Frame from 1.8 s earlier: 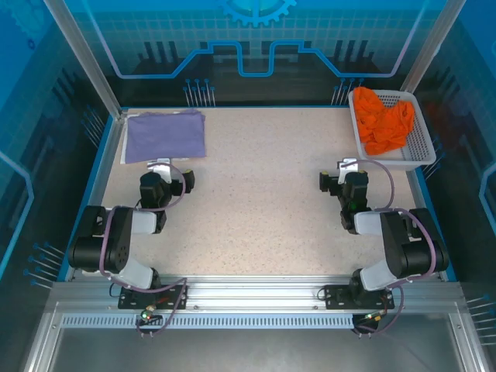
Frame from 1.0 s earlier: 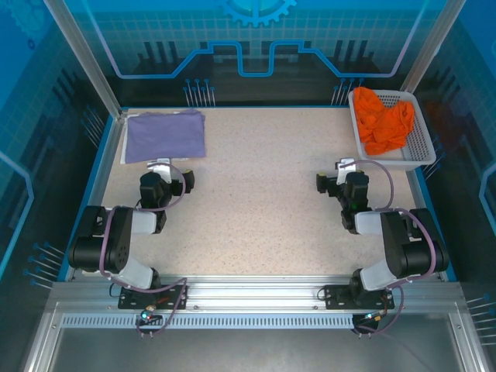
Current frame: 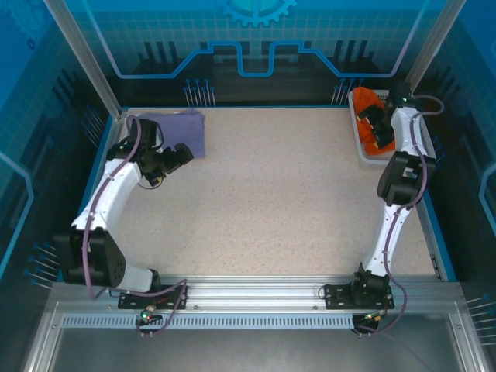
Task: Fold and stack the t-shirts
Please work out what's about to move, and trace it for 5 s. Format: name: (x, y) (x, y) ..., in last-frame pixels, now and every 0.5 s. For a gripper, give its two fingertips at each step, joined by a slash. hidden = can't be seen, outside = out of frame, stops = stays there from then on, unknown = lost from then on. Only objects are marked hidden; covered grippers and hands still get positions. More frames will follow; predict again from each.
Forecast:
orange t-shirt: (382, 122) (382, 122) (371, 112) (295, 91) (245, 138) (242, 195) (244, 194) (265, 194) (306, 139) (244, 201) (239, 206)
robot's left gripper: (165, 175)/(188, 159) (163, 188)/(186, 172) (175, 187)/(199, 173) (196, 164)/(219, 153) (184, 158)/(210, 149) (203, 208)/(228, 209) (217, 231)/(233, 237) (244, 220)/(244, 220) (220, 124)/(220, 124) (186, 208)/(186, 208) (176, 193)/(177, 193)
robot's right gripper: (360, 121)/(373, 141) (359, 127)/(361, 135) (357, 102)/(357, 102) (296, 13)/(296, 13) (302, 35)/(302, 35) (309, 159)/(309, 159) (319, 158)/(319, 159) (330, 158)/(330, 158) (366, 67)/(366, 67) (271, 135)/(292, 138) (268, 178)/(291, 176)

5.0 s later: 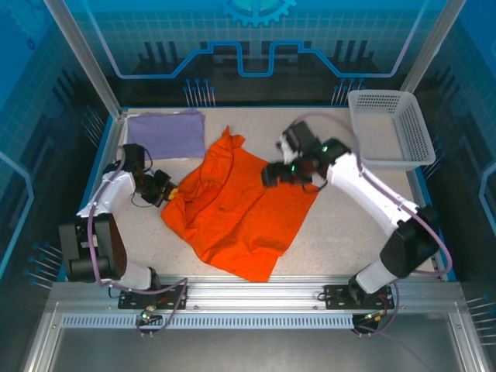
orange t-shirt: (239, 206) (238, 206) (249, 188) (254, 178) stops
robot's left gripper: (176, 193)/(176, 192) (172, 193)/(172, 193) (183, 202)/(183, 201) (160, 214)/(167, 202) (185, 237)/(204, 221) (209, 233)/(216, 216) (210, 227)/(213, 219) (210, 223)/(210, 223) (207, 204)/(207, 203) (205, 208)/(205, 208) (203, 210)/(203, 210)
robot's right gripper: (267, 180)/(290, 179) (267, 228)/(277, 227) (291, 184)/(299, 188) (296, 166)/(303, 169) (294, 160)/(304, 164) (306, 178)/(316, 184) (315, 184)/(324, 189) (317, 199)/(326, 205) (312, 224)/(324, 233) (315, 233)/(321, 237) (311, 230)/(320, 236)

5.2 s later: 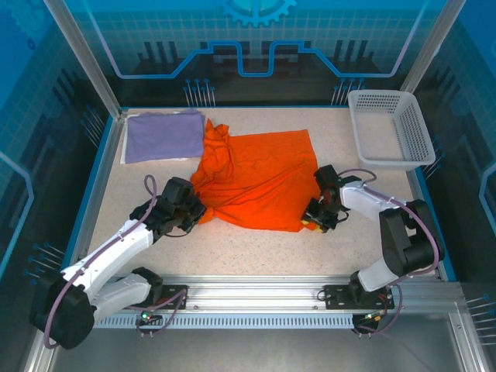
orange t-shirt: (254, 178) (254, 179) (253, 168) (243, 139) (230, 150) (235, 174) (240, 197) (240, 197) (241, 196) (249, 184) (252, 177)
robot's left gripper: (203, 210)/(203, 210) (203, 211)/(203, 210) (182, 166)/(183, 166) (125, 82)/(125, 82) (86, 51)/(87, 51) (189, 79)/(191, 79) (192, 135)/(209, 118) (176, 168)/(194, 156) (192, 218)/(206, 209) (207, 206)/(220, 196) (211, 191)/(229, 181)
robot's right gripper: (305, 223)/(314, 228) (309, 226)/(314, 228) (319, 179)/(319, 179) (357, 112)/(357, 112) (391, 94)/(391, 94) (337, 112)/(337, 112) (306, 115)/(324, 132) (289, 169)/(302, 173) (291, 208)/(296, 210) (301, 190)/(306, 192) (302, 173)/(307, 176)

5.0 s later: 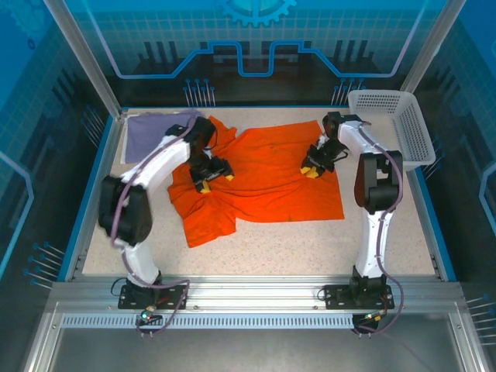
orange t-shirt: (252, 177) (252, 177) (252, 177) (253, 176) (253, 176) (253, 176) (254, 177) (254, 178) (257, 185) (259, 185) (257, 175)
robot's left gripper: (210, 190)/(228, 181) (183, 251)/(197, 240) (188, 249)/(198, 241) (192, 244)/(193, 244) (197, 233)/(197, 233) (196, 231)/(197, 231) (196, 231)/(197, 230) (194, 230)/(194, 230) (188, 241)/(188, 241) (190, 212)/(191, 212) (199, 179)/(200, 179)
robot's right gripper: (302, 173)/(306, 176) (306, 183)/(312, 186) (317, 186)/(322, 190) (328, 208)/(338, 217) (337, 215)/(347, 224) (339, 218)/(347, 225) (342, 221)/(344, 222) (340, 217)/(340, 217) (350, 225)/(350, 225) (351, 218)/(351, 218) (344, 193)/(344, 193)

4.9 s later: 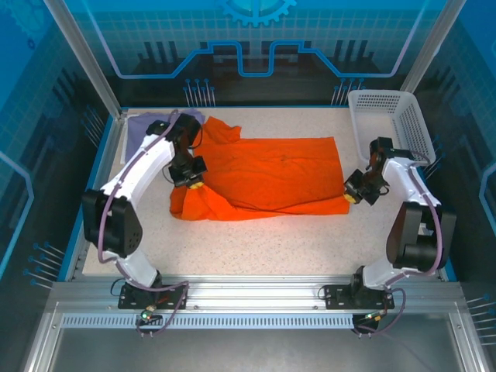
robot's left gripper: (198, 186)/(198, 186) (199, 172)/(200, 171) (201, 170)/(202, 169) (181, 160)/(201, 152) (163, 222)/(173, 209) (170, 221)/(174, 212) (172, 219)/(176, 213) (178, 204)/(179, 204) (175, 194)/(175, 193) (174, 197)/(174, 196) (174, 201)/(174, 200)
robot's right gripper: (347, 198)/(347, 198) (341, 189)/(341, 189) (338, 193)/(338, 193) (327, 173)/(338, 182) (233, 183)/(243, 187) (243, 193)/(251, 197) (297, 190)/(305, 197) (331, 210)/(341, 223) (332, 208)/(341, 219) (337, 211)/(343, 219) (337, 212)/(342, 219)

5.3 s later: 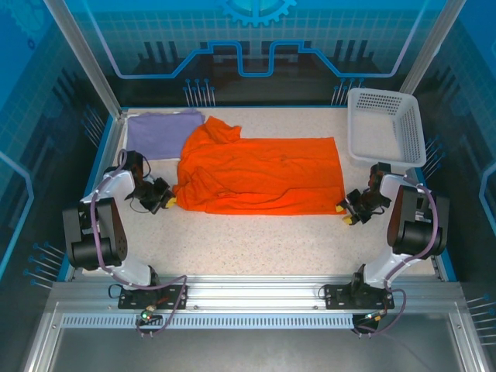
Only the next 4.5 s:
orange t-shirt: (258, 172) (258, 172) (257, 168) (251, 156) (250, 171) (256, 203) (255, 207) (254, 212) stops
robot's left gripper: (174, 202)/(174, 202) (174, 203)/(174, 202) (174, 204)/(174, 204) (171, 182)/(171, 182) (169, 221)/(169, 220) (166, 231)/(166, 231) (163, 254)/(165, 252) (128, 213)/(148, 187) (174, 143)/(193, 134) (206, 140)/(218, 135)
robot's right gripper: (337, 211)/(342, 219) (339, 212)/(342, 217) (341, 196)/(341, 196) (341, 171)/(341, 171) (344, 213)/(344, 213) (345, 229)/(345, 229) (348, 252)/(350, 255) (362, 201)/(379, 223) (331, 167)/(353, 180) (334, 180)/(355, 194)

